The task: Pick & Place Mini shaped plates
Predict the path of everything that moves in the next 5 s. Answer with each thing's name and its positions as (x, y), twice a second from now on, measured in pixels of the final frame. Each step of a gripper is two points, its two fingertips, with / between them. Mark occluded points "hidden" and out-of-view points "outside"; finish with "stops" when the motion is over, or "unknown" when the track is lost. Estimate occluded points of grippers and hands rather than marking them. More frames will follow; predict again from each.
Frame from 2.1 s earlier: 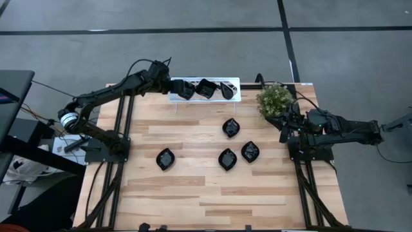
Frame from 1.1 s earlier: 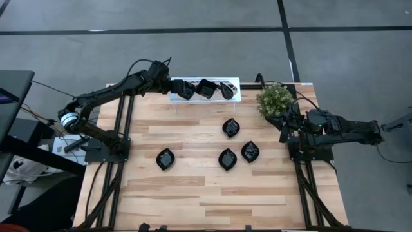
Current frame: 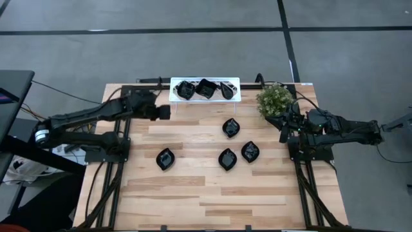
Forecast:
black leaf-shaped mini plate: (165, 159) (165, 159) (165, 159) (165, 159) (165, 159) (165, 159) (165, 159) (165, 159) (165, 159) (166, 157) (169, 140)
robot's left gripper: (167, 113)/(170, 113) (169, 122)/(172, 122) (170, 128)/(173, 128) (163, 147)/(167, 146) (157, 157)/(160, 156) (155, 158)/(158, 157) (155, 158)/(158, 157) (156, 158)/(160, 157) (157, 157)/(160, 156) (159, 156)/(160, 156) (163, 146)/(163, 146)

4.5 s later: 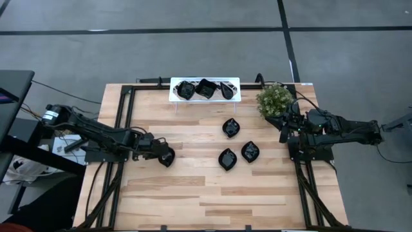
black leaf-shaped mini plate: (166, 157) (169, 140) (172, 120) (175, 97) (180, 80) (187, 77) (187, 82) (185, 85) (186, 87) stops
robot's left gripper: (159, 156)/(160, 156) (163, 146)/(163, 146) (169, 127)/(169, 127) (171, 102)/(171, 102) (178, 87)/(178, 87) (180, 80)/(180, 80) (180, 87)/(180, 87) (178, 89)/(178, 89) stops

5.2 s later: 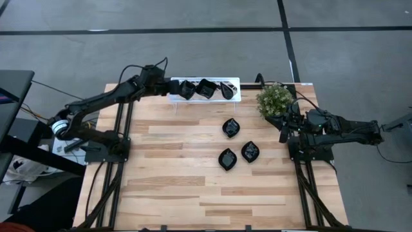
robot's left gripper: (176, 88)/(179, 88) (177, 92)/(180, 92) (183, 100)/(185, 101) (191, 106)/(192, 108) (190, 121)/(191, 124) (190, 124)/(191, 126) stops
robot's right gripper: (264, 118)/(264, 118) (264, 118)/(264, 118) (264, 118)/(264, 118) (263, 125)/(263, 125) (261, 132)/(261, 132) (251, 146)/(251, 146) (252, 155)/(252, 155) (259, 157)/(259, 157) (259, 154)/(262, 153) (256, 151)/(260, 149) (253, 150)/(257, 148)

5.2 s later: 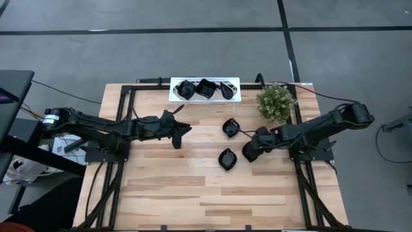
black leaf-shaped mini plate: (251, 151) (251, 151) (250, 151) (246, 151) (238, 148) (222, 142) (206, 136) (197, 132) (194, 129) (193, 129) (200, 130)
robot's right gripper: (253, 150)/(257, 149) (252, 150)/(256, 149) (254, 150)/(254, 150) (254, 148)/(254, 148) (243, 145)/(243, 145) (230, 137)/(230, 137) (211, 130)/(211, 130) (202, 126)/(202, 126) (200, 124)/(200, 124) stops

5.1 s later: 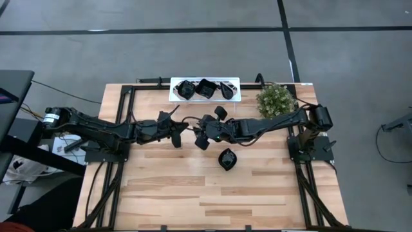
black leaf-shaped mini plate: (202, 131) (211, 131) stops
robot's left gripper: (188, 124)/(188, 125) (188, 126)/(188, 127) (184, 133)/(185, 134) stops
robot's right gripper: (197, 123)/(197, 122) (200, 125)/(200, 125) (214, 133)/(214, 132) (217, 134)/(217, 134) (217, 135)/(217, 135) (215, 138)/(215, 137) (215, 132)/(218, 129) (215, 135)/(218, 131) (215, 129)/(218, 126) (213, 131)/(216, 127) (211, 138)/(213, 134)

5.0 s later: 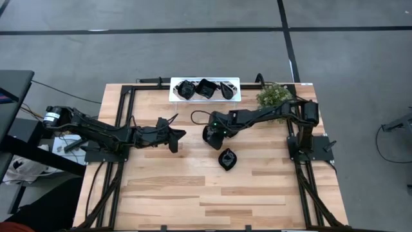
black leaf-shaped mini plate: (212, 134) (212, 134) (212, 135) (210, 136) (207, 136) (207, 136) (207, 136) (206, 137) (205, 138) stops

